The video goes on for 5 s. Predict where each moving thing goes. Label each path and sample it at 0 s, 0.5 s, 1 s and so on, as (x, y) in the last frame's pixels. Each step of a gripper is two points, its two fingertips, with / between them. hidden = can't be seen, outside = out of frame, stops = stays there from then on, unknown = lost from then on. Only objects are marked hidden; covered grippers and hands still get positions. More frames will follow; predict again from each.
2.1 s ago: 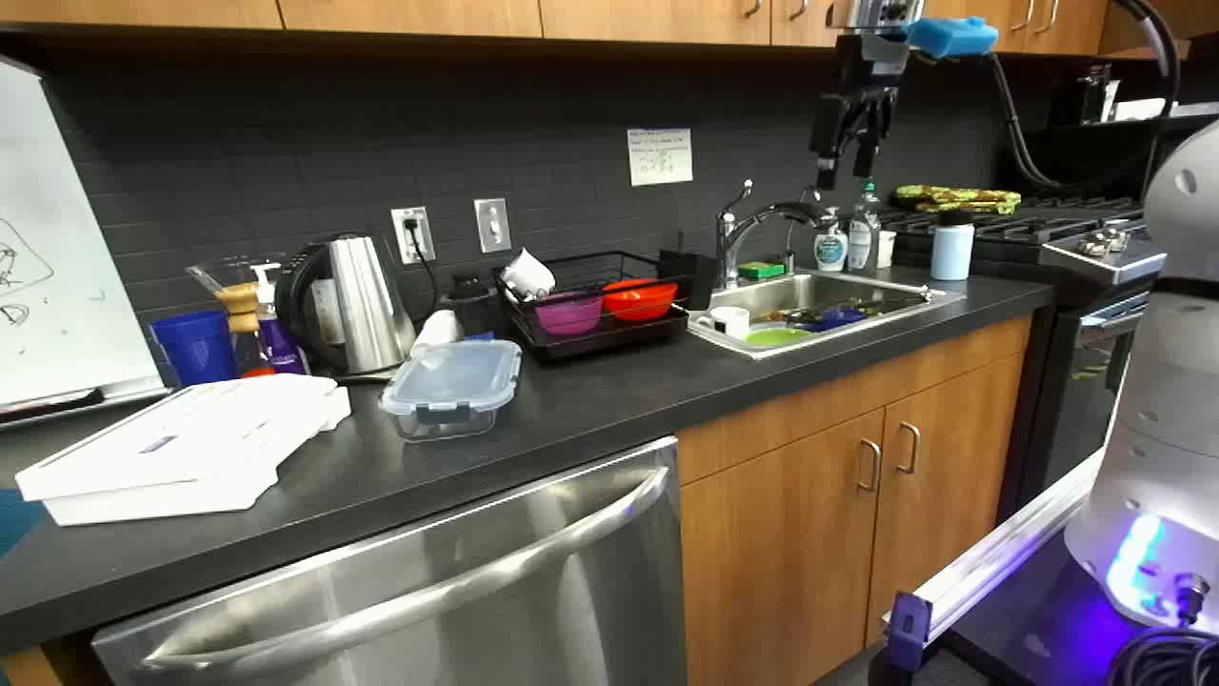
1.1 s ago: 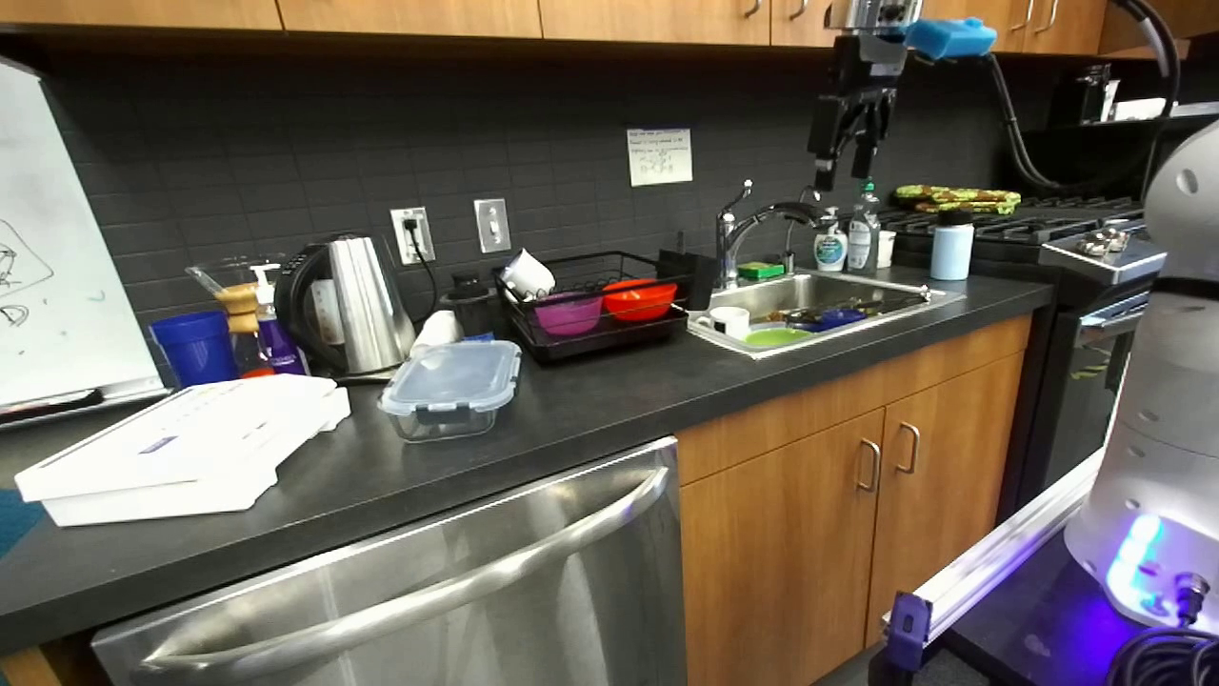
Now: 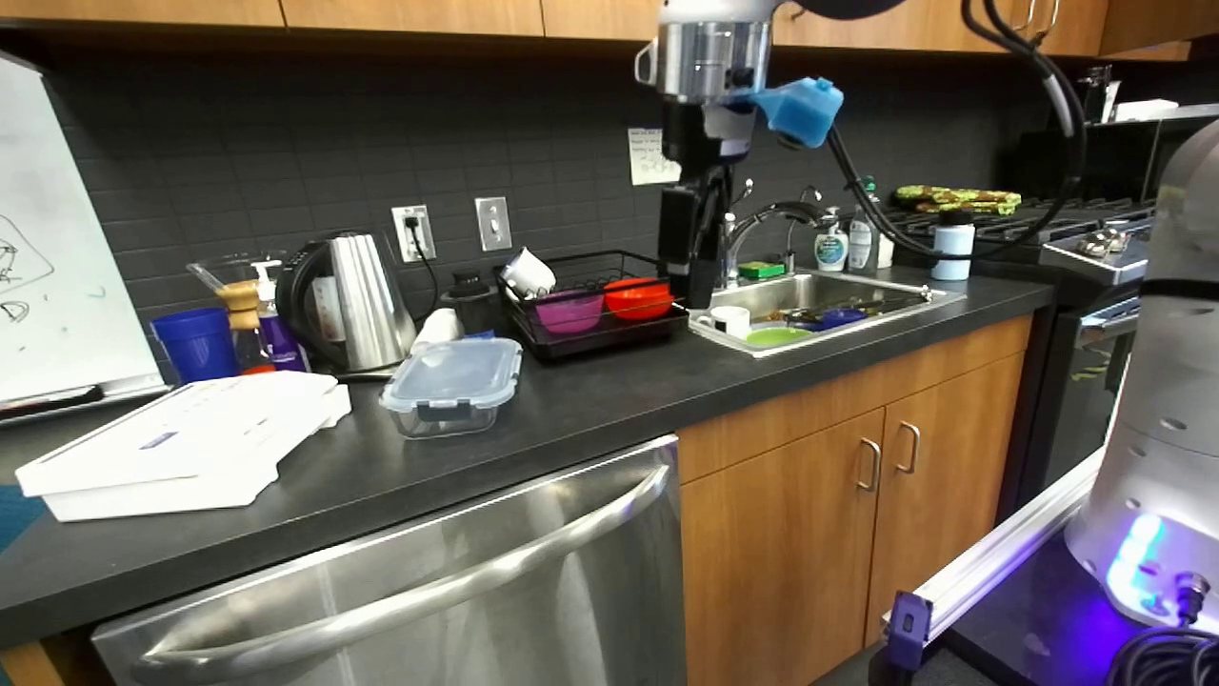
gripper: (704, 262)/(680, 295) (654, 295)/(604, 325) (594, 356)/(515, 383) (533, 391)/(443, 406) (522, 393)/(437, 383) (539, 397)/(466, 381) (545, 415)/(478, 401) (543, 423)/(481, 413) (524, 405)/(466, 400) (529, 402)/(474, 402) (534, 395)/(482, 398)

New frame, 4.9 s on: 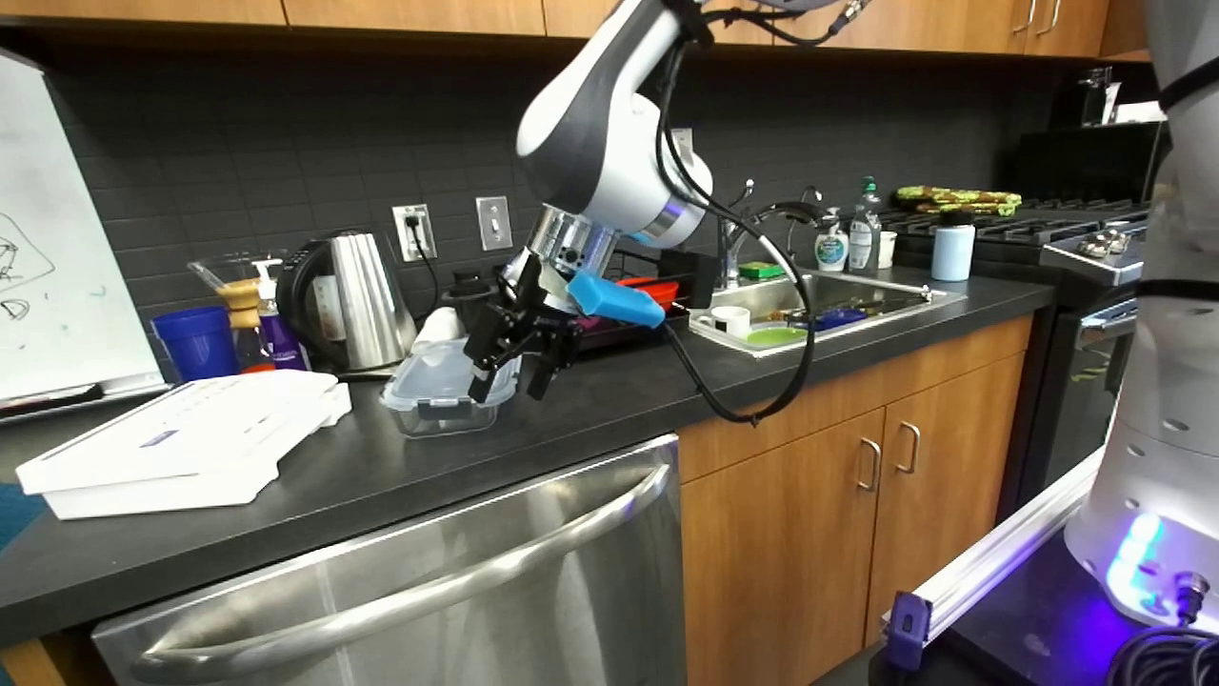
gripper: (533, 396)/(480, 399) (535, 399)/(484, 406) (521, 400)/(468, 411) (523, 389)/(471, 398) (531, 387)/(480, 395) (523, 400)/(468, 405) (516, 403)/(468, 404) (499, 400)/(483, 400) (499, 396)/(492, 396) (552, 406)/(528, 415) (577, 360)/(570, 385)

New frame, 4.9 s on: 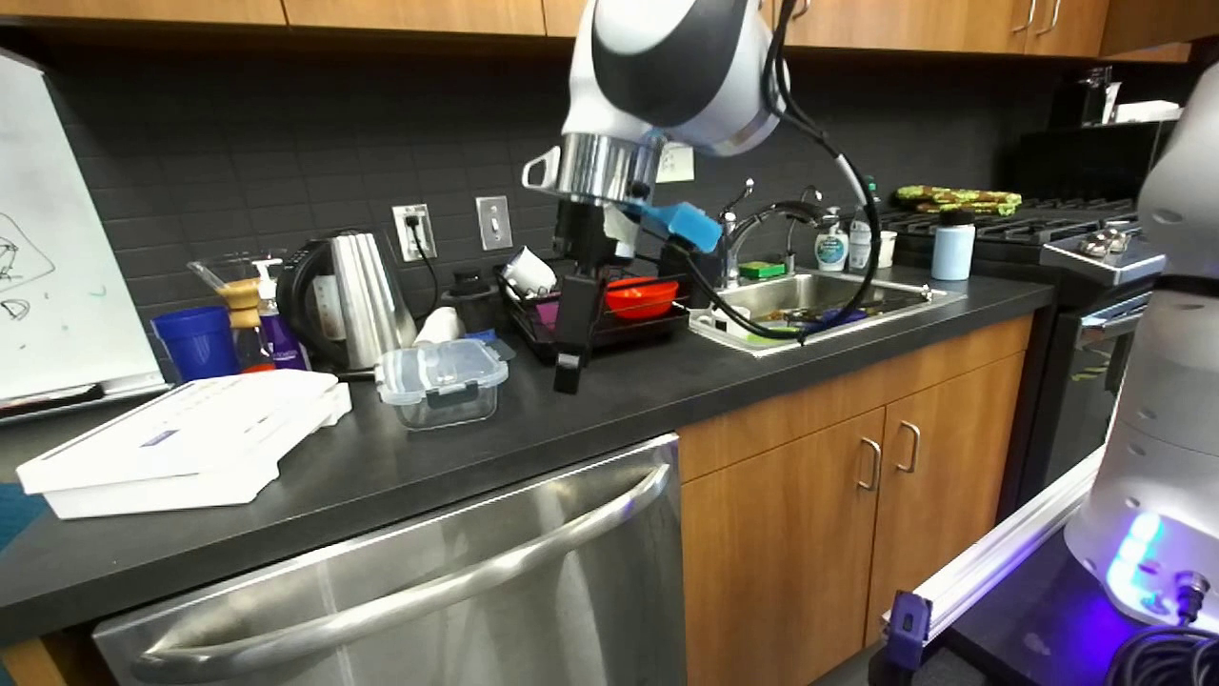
gripper: (578, 368)/(566, 392) (566, 324)/(591, 361) (504, 297)/(554, 354) (438, 252)/(484, 324) (462, 271)/(511, 339) (462, 301)/(515, 372) (469, 311)/(514, 385) (448, 330)/(477, 404) (439, 346)/(459, 414) (439, 314)/(451, 378) (454, 298)/(465, 360)

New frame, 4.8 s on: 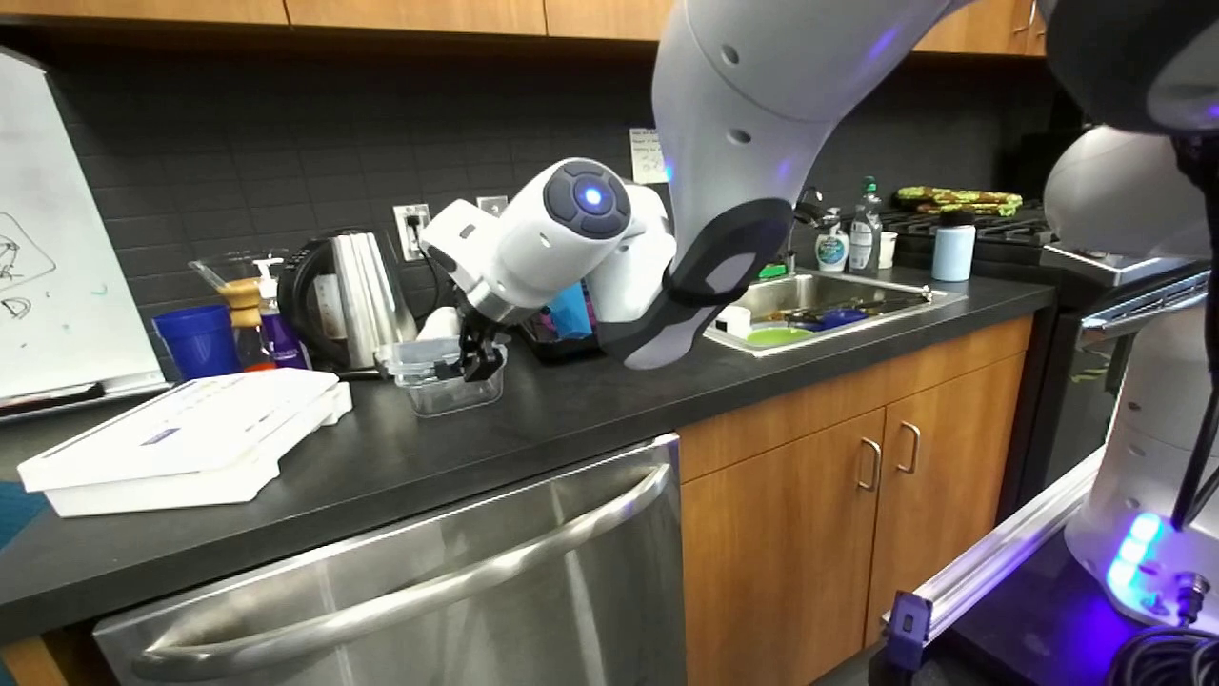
gripper: (447, 301)/(457, 364) (471, 301)/(481, 360) (493, 306)/(504, 365) (489, 310)/(502, 369) (484, 315)/(499, 375) (487, 323)/(502, 382) (483, 329)/(498, 388) (477, 324)/(491, 383) (484, 327)/(497, 385) (481, 344)/(489, 379) (484, 346)/(489, 367)

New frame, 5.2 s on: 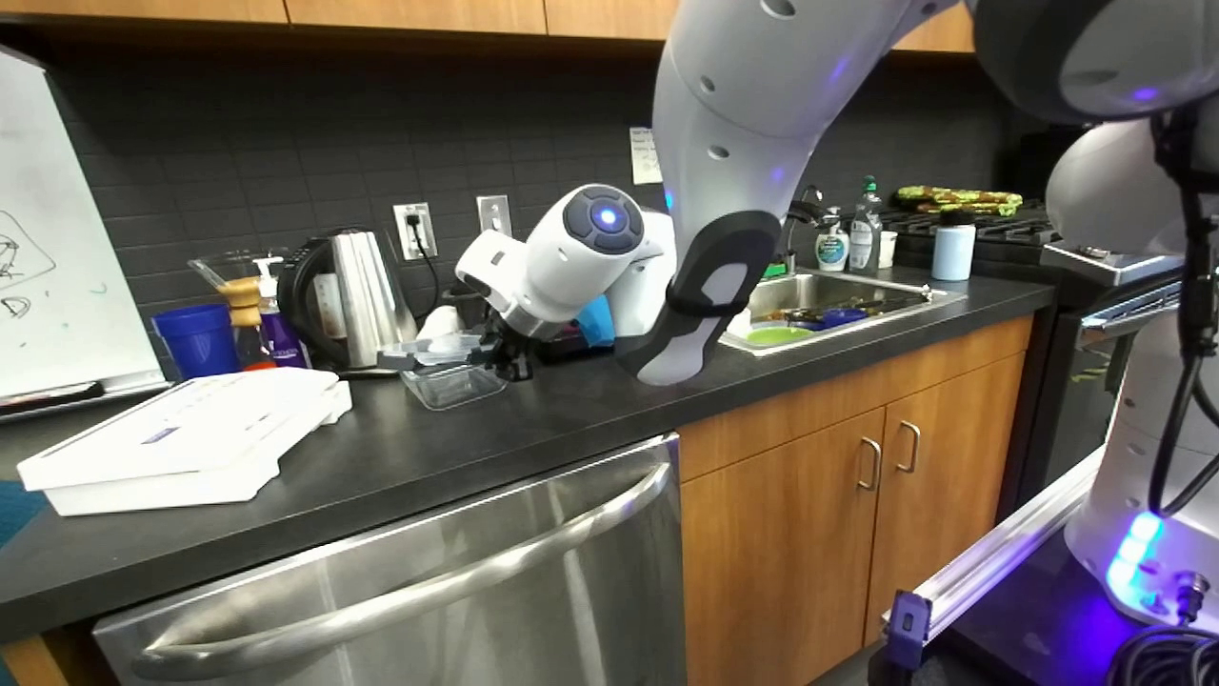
gripper: (485, 343)/(491, 364) (495, 308)/(500, 329) (527, 284)/(531, 305) (548, 270)/(551, 302) (556, 271)/(560, 313) stops

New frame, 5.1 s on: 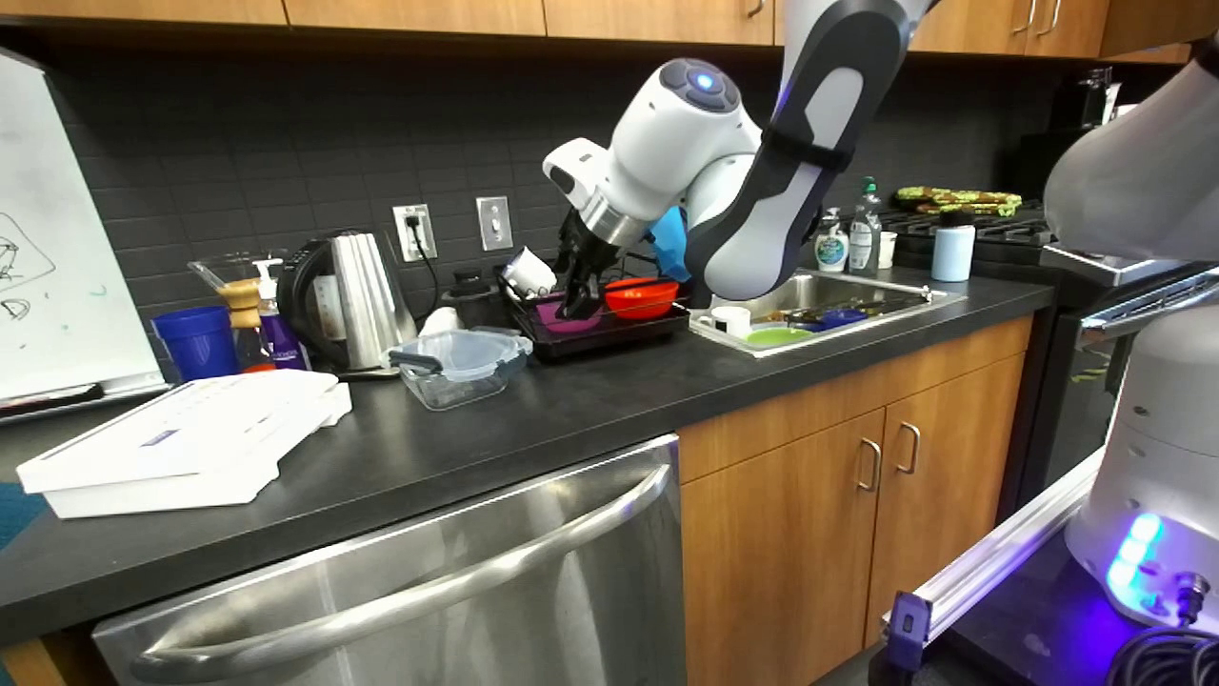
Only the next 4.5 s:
gripper: (556, 271)/(561, 314) (556, 271)/(561, 314) (556, 271)/(561, 314) (556, 271)/(561, 314) (556, 271)/(561, 314) (547, 278)/(554, 333) (466, 275)/(479, 338) (443, 278)/(459, 343) (455, 290)/(473, 351) (475, 302)/(494, 360)

